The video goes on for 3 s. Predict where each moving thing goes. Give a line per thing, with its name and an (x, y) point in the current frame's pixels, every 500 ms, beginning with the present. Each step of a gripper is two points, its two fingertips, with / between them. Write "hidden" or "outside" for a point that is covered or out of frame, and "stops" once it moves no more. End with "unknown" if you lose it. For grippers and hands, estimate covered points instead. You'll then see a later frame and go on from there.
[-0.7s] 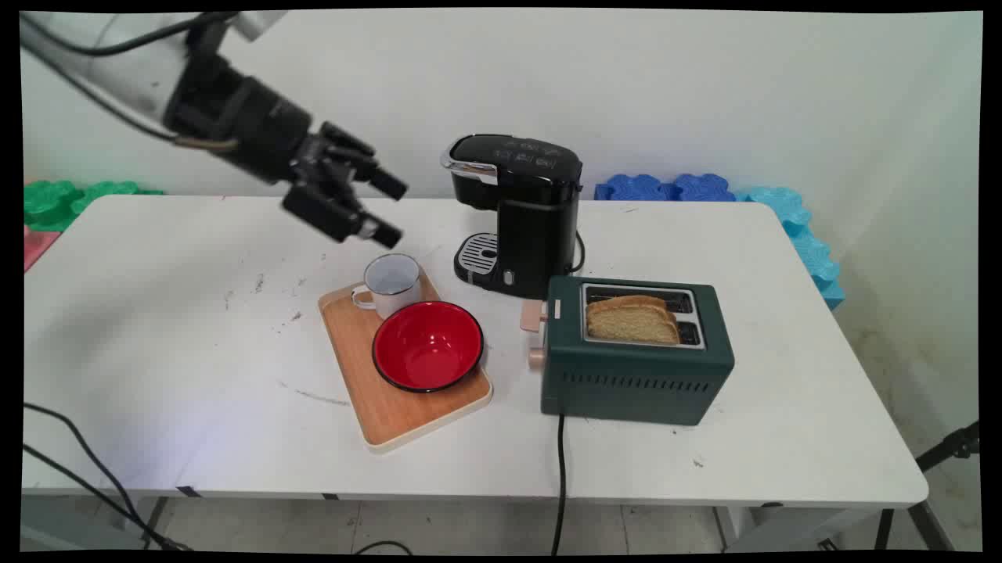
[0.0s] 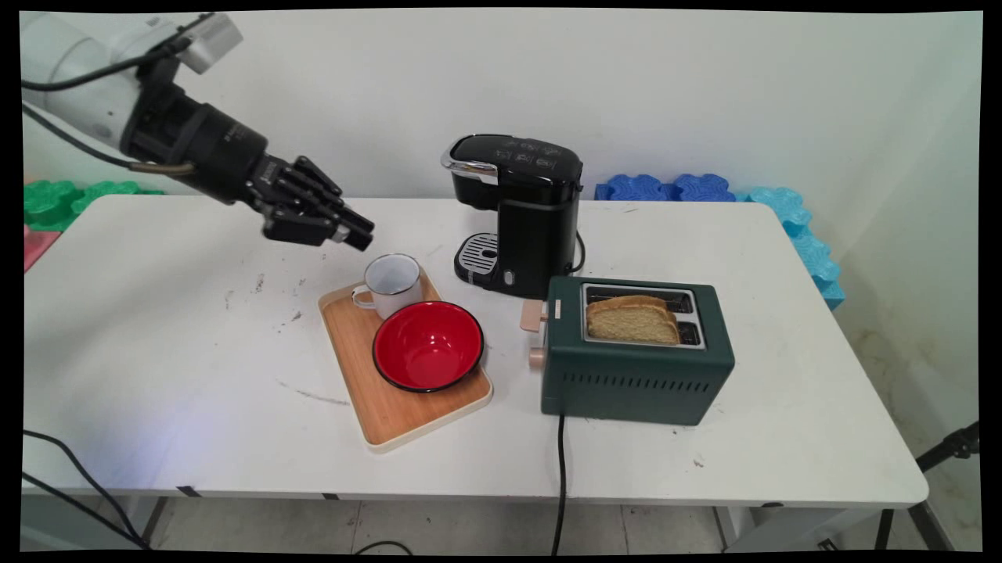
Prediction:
slice of bread: (632, 322) (632, 322) (632, 322) (633, 323) (639, 330) (646, 337) (650, 341)
black robot gripper: (371, 227)/(365, 246) (425, 233)/(419, 243) (482, 254)/(478, 262) (517, 295)/(511, 301) (524, 308)/(517, 314) (530, 321)/(524, 327) (534, 328)/(528, 335)

